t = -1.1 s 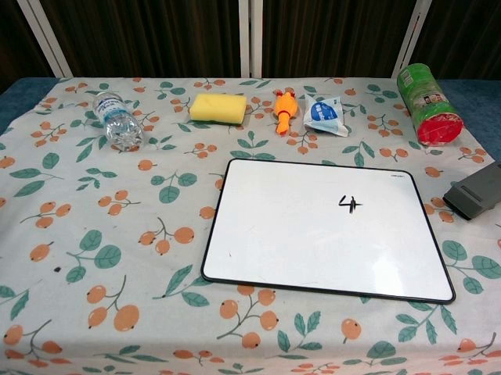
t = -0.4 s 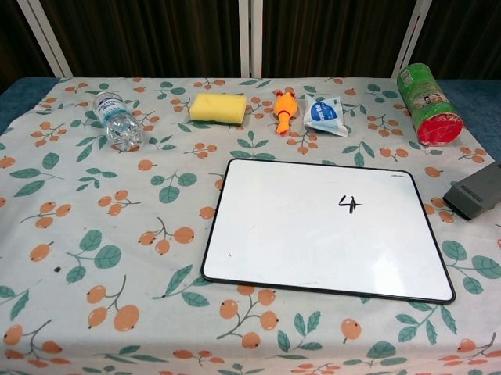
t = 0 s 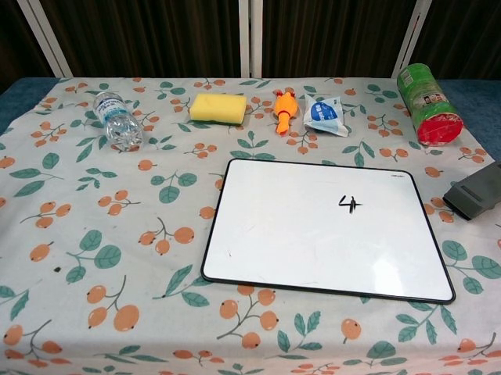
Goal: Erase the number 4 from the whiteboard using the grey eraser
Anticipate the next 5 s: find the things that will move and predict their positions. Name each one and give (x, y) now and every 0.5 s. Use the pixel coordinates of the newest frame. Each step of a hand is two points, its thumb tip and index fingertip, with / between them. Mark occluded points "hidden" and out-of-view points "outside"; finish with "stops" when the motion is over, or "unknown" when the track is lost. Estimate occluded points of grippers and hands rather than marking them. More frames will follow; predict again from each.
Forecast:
grey eraser: (479, 190) (479, 190) (479, 190) (479, 189) (470, 180) (440, 180) (395, 206) (363, 206) (329, 188) (335, 194) (359, 214)
five-fingered robot hand: outside (499, 200)/(470, 148) (499, 205)/(436, 155) (494, 208)/(447, 173) (479, 197)/(448, 171) (446, 197)/(416, 169) (402, 222)/(370, 196) (369, 222)/(340, 195) (334, 203)/(308, 175) (340, 210)/(313, 182) (365, 229)/(335, 203)

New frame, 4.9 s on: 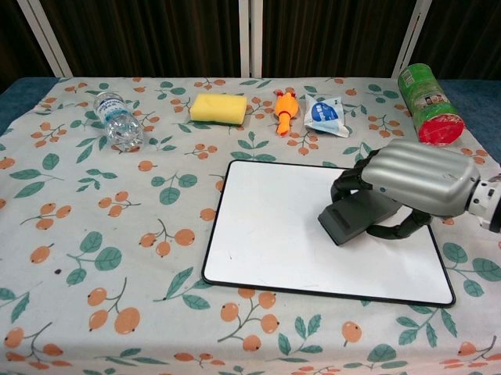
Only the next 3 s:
grey eraser: (361, 214) (350, 213) (310, 179) (341, 185) (407, 190) (464, 193) (481, 195)
five-fingered robot hand: (367, 230)/(337, 203) (356, 228)/(326, 202) (315, 195)/(290, 167) (346, 201)/(319, 174) (412, 207)/(381, 178) (471, 208)/(444, 180) (497, 199)/(450, 148)

